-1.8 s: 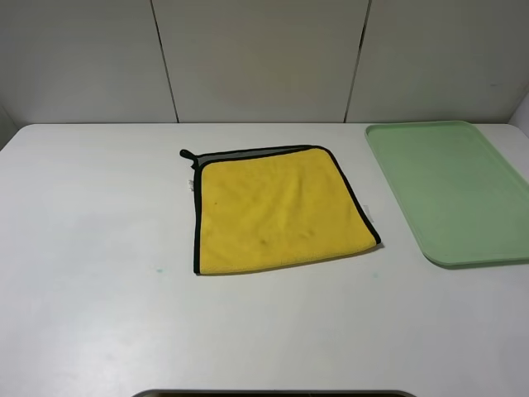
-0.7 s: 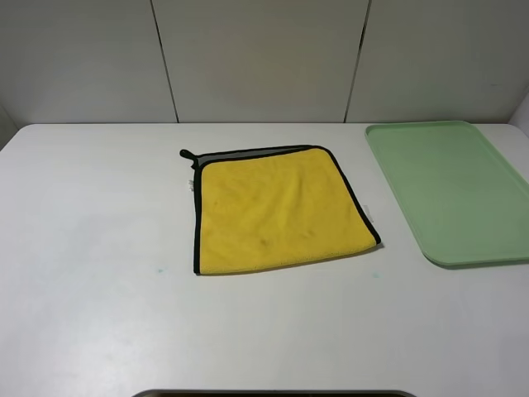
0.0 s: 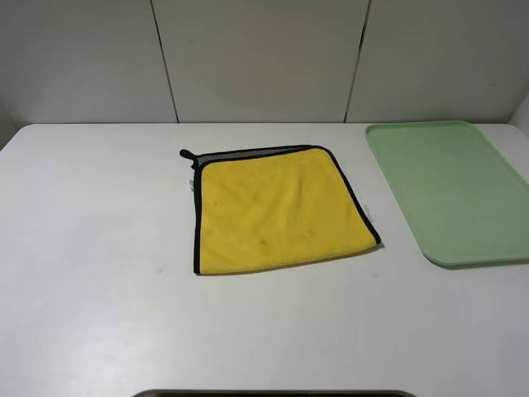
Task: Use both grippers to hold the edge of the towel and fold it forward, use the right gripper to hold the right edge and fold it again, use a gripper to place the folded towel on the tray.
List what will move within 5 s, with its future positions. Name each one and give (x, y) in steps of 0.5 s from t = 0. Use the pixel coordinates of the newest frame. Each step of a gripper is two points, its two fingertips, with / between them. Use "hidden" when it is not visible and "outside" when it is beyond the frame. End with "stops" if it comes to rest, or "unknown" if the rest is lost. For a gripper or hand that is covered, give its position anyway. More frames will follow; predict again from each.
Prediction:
left gripper: outside outside outside outside outside outside (108, 278)/(143, 274) (110, 277)/(146, 273) (112, 275)/(149, 271) (124, 269)/(160, 265) (136, 263)/(172, 258)
right gripper: outside outside outside (465, 151)/(492, 158) (426, 179)/(457, 185) (388, 207)/(421, 212) (367, 233)/(403, 236) (374, 258)/(409, 256) (381, 282)/(415, 275) (380, 286)/(414, 279) (380, 290)/(412, 282)

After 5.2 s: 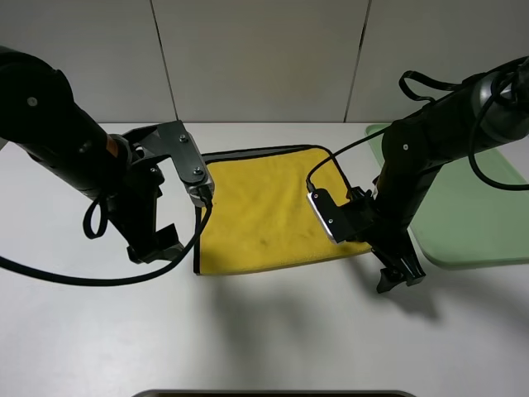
yellow towel with black trim: (279, 210) (279, 210) (279, 210) (279, 210) (279, 210) (279, 210) (279, 215) (281, 220) stops
left gripper: (141, 261)/(177, 256) (173, 249)/(202, 251) (205, 280)/(231, 285) (215, 285)/(236, 294) (217, 289)/(236, 301) (216, 284)/(234, 295) (222, 281)/(231, 289) (222, 283)/(231, 291) (220, 283)/(230, 290) (217, 282)/(226, 289) (212, 278)/(221, 285)
right gripper: (379, 291)/(412, 284) (378, 291)/(410, 284) (374, 291)/(407, 285) (370, 291)/(403, 285) (368, 291)/(399, 285) (367, 291)/(399, 285) (365, 289)/(398, 284) (357, 270)/(387, 269) (354, 258)/(382, 259) (355, 251)/(383, 251) (357, 243)/(384, 243)

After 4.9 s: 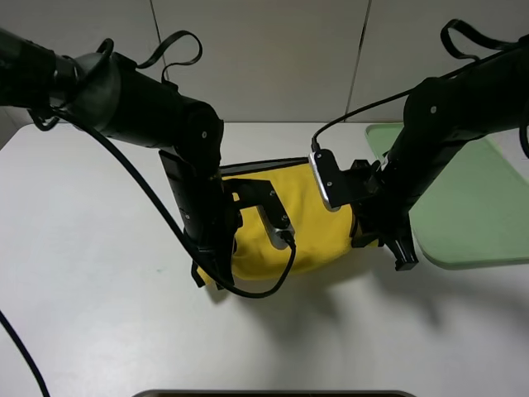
yellow towel with black trim: (283, 220) (280, 223) (273, 231) (269, 237) (267, 241) (269, 244) (269, 238) (268, 232) stops
left gripper: (214, 281)/(223, 288) (197, 268)/(206, 276) (175, 265)/(185, 273) (157, 259)/(167, 268) (164, 251)/(173, 258) (185, 252)/(194, 260) (189, 236)/(197, 242) (190, 225)/(198, 231) (191, 224)/(202, 229) (190, 219)/(208, 223) (189, 215)/(214, 217)
right gripper: (355, 246)/(384, 245) (359, 240)/(385, 241) (357, 247)/(384, 250) (367, 251)/(393, 254) (371, 232)/(392, 238) (365, 221)/(381, 232) (352, 206)/(363, 220) (338, 193)/(346, 210) (331, 192)/(341, 208) (330, 198)/(344, 209) (329, 205)/(347, 211)

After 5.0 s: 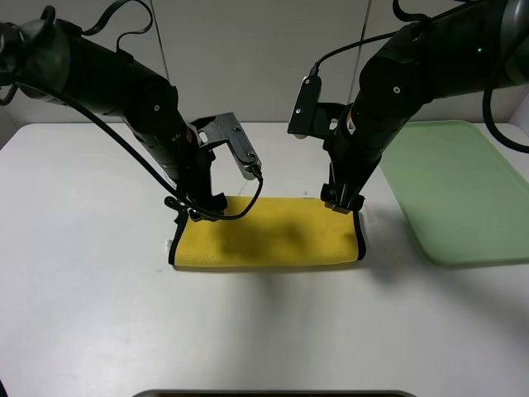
left gripper: (189, 214)/(215, 217) (178, 209)/(204, 212) (146, 181)/(177, 185) (90, 158)/(126, 158) (35, 169)/(66, 164) outside outside outside outside outside outside
right gripper: (329, 205)/(347, 211) (332, 200)/(352, 204) (343, 188)/(366, 189) (352, 181)/(379, 179) (352, 177)/(381, 174) (343, 173)/(372, 170) (340, 173)/(370, 170) (335, 174)/(365, 169) (323, 176)/(358, 167) (308, 188)/(371, 166) (306, 204)/(369, 196)

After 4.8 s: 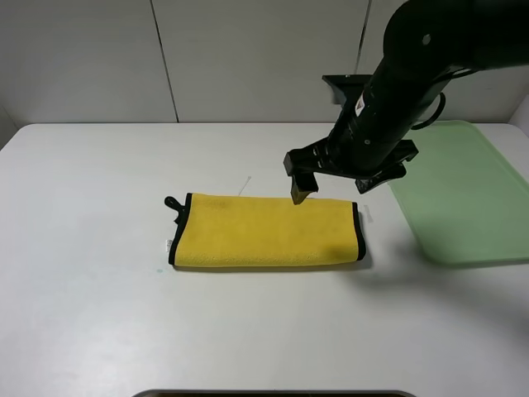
yellow towel with black trim: (268, 232) (268, 232) (268, 232) (268, 232) (271, 232) (276, 232) (284, 228) (304, 196) (326, 189) (347, 185) (335, 193)
right gripper: (296, 203)/(361, 192) (321, 206)/(381, 202) (325, 219)/(382, 212) (329, 232)/(382, 222) (335, 236)/(371, 228) (342, 233)/(352, 228) (346, 209)/(355, 204) (356, 157)/(364, 151) (367, 146)/(374, 140) (378, 141)/(385, 135) (348, 164)/(355, 159)

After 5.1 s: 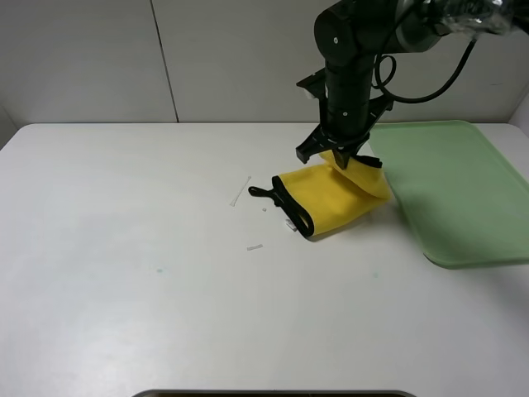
yellow towel with black trim: (332, 194) (320, 199) (322, 198) (322, 198) (322, 198) (322, 198) (322, 199) (326, 195) (328, 193) (331, 190) (340, 186)
right gripper: (342, 169)/(349, 163) (308, 182)/(316, 176) (279, 195)/(330, 174) (292, 187)/(333, 155) (314, 175)/(352, 146) (327, 186)/(363, 162) (328, 197)/(362, 175) (334, 191)/(352, 176) (340, 187)/(348, 178) (341, 182)/(350, 173) (351, 173)/(359, 165)

